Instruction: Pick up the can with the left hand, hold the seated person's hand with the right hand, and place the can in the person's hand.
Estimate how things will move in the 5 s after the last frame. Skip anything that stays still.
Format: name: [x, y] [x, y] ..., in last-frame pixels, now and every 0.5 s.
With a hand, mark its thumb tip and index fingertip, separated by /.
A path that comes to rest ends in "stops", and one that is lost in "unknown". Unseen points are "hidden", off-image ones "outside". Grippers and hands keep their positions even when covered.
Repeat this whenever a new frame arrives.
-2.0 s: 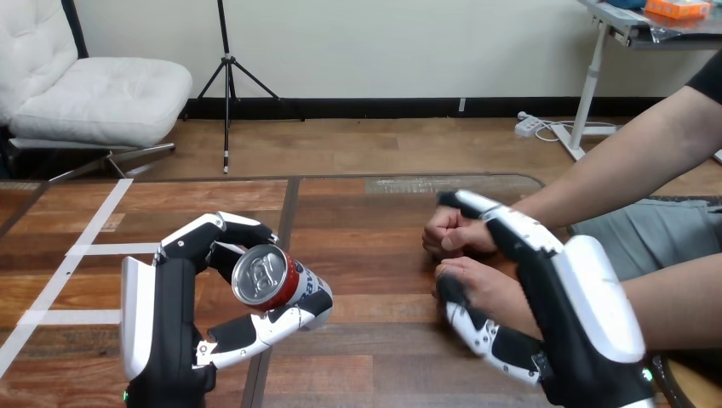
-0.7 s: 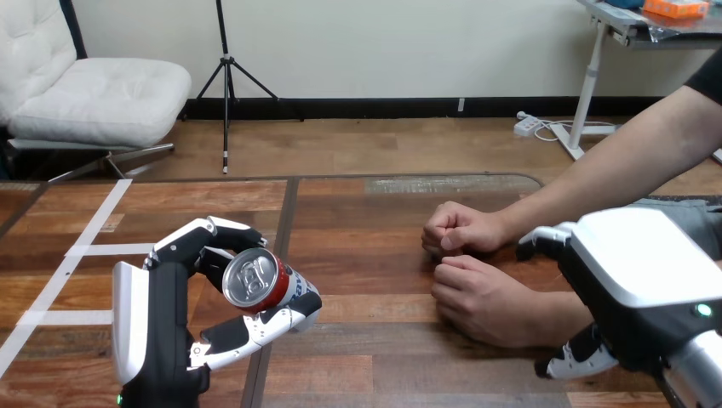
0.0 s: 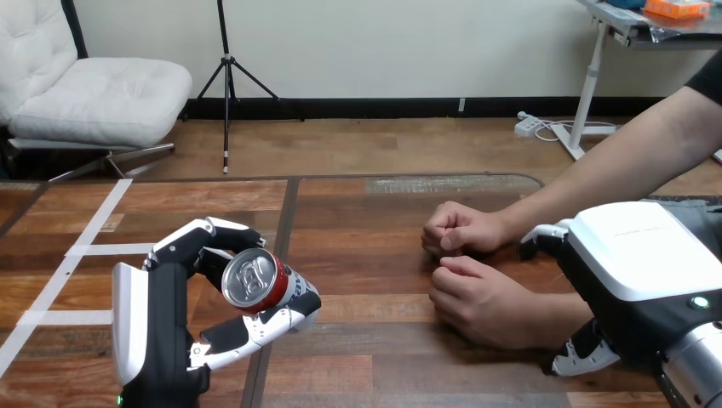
left robot hand: [318, 300]/[264, 241] [318, 301]/[265, 242] [317, 301]/[263, 243] [316, 302]/[262, 245] [315, 301]/[260, 245] [313, 301]/[258, 244] [311, 300]/[256, 243] [309, 300]/[254, 244] stops
right robot hand: [545, 369]/[523, 252] [557, 365]/[528, 250] [560, 366]/[531, 255] [563, 367]/[534, 259] [563, 375]/[532, 273] [564, 381]/[532, 285] [565, 385]/[534, 292] [565, 389]/[535, 298] [567, 390]/[536, 302] [569, 387]/[538, 301] [571, 386]/[542, 300]

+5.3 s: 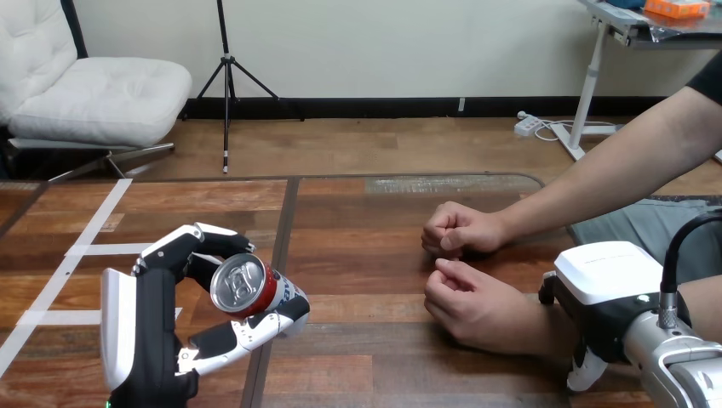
right robot hand: [572, 387]/[545, 300] [573, 378]/[550, 289] [573, 374]/[552, 283] [570, 374]/[550, 285] [567, 373]/[549, 288] [567, 372]/[549, 291] [566, 373]/[549, 295] [564, 375]/[546, 297] [564, 376]/[545, 299] [564, 377]/[543, 299] [558, 371]/[537, 298]

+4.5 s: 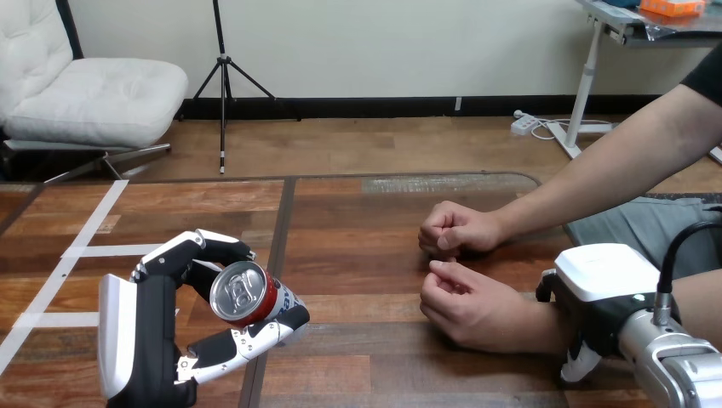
right robot hand: [564, 378]/[543, 299] [557, 371]/[537, 298] [558, 364]/[537, 294] [558, 358]/[538, 291] [556, 353]/[538, 289] [554, 351]/[539, 288] [553, 349]/[541, 286] [552, 348]/[542, 285] stops

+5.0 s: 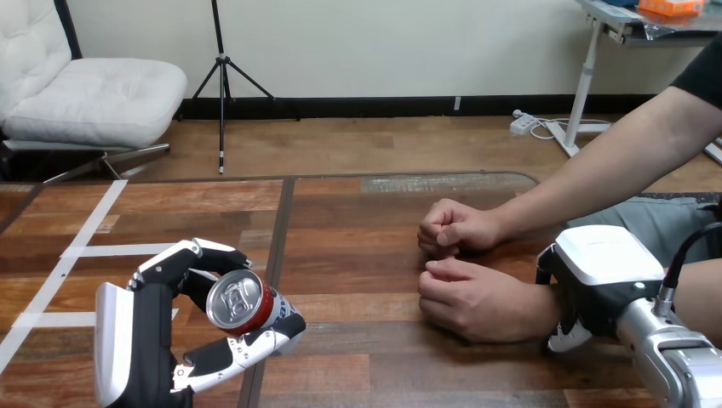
red and white drink can: [255, 311] [256, 310] [258, 309] [270, 303] [287, 289] [300, 274] [316, 269] [327, 272] [329, 273] stops
left robot hand: [303, 322]/[249, 265] [305, 321]/[250, 264] [307, 319]/[253, 261] [317, 313]/[264, 256] [334, 301]/[283, 242] [346, 286]/[297, 225] [361, 284]/[315, 221] [372, 287]/[327, 222] [375, 288]/[330, 223] stops
right robot hand: [547, 347]/[541, 282] [545, 341]/[539, 277] [538, 332]/[534, 267] [535, 324]/[529, 255] [534, 319]/[526, 250] [533, 314]/[523, 245] [529, 309]/[518, 238] [524, 306]/[511, 235] [515, 301]/[501, 230] [507, 296]/[491, 225] [496, 293]/[481, 223]
human hand (nearer) on the left: [426, 265]/[426, 280] [421, 264]/[397, 286] [410, 257]/[376, 304] [400, 251]/[367, 314] [394, 249]/[365, 333] [389, 245]/[363, 346] [385, 235]/[359, 343] [380, 231]/[354, 343] [373, 228]/[349, 338] [367, 226]/[343, 332] [358, 230]/[333, 329]

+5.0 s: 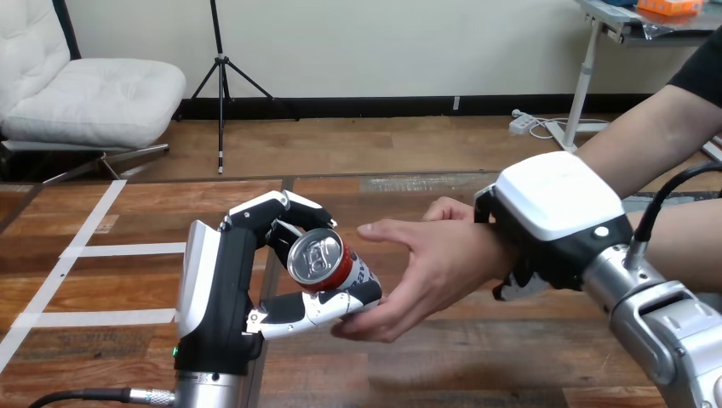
red and white drink can: [334, 274] [337, 273] [342, 273] [347, 274] [352, 276] [357, 277] [360, 278] [361, 280] [362, 277] stops
left robot hand: [380, 290]/[335, 224] [385, 290]/[338, 223] [389, 290]/[344, 223] [395, 292]/[350, 224] [400, 293]/[355, 225] [405, 296]/[361, 228] [408, 298]/[364, 229] [408, 299]/[365, 230] [420, 306]/[369, 207] [431, 313]/[373, 185] [438, 316]/[364, 160]
right robot hand: [496, 293]/[481, 223] [484, 298]/[468, 229] [475, 303]/[458, 233] [474, 306]/[457, 237] [475, 308]/[459, 240] [476, 309]/[460, 241] [477, 309]/[461, 242] [478, 309]/[463, 243] [487, 315]/[460, 237] [496, 321]/[458, 230] [502, 323]/[457, 222]
human hand (nearer) on the left: [358, 230]/[333, 329] [352, 241]/[322, 336] [355, 246]/[316, 332] [360, 249]/[326, 322] [363, 252]/[332, 319] [367, 255]/[336, 319] [369, 256]/[338, 320] [370, 257]/[340, 320] [371, 257]/[338, 314] [373, 256]/[337, 308] [375, 256]/[338, 303]

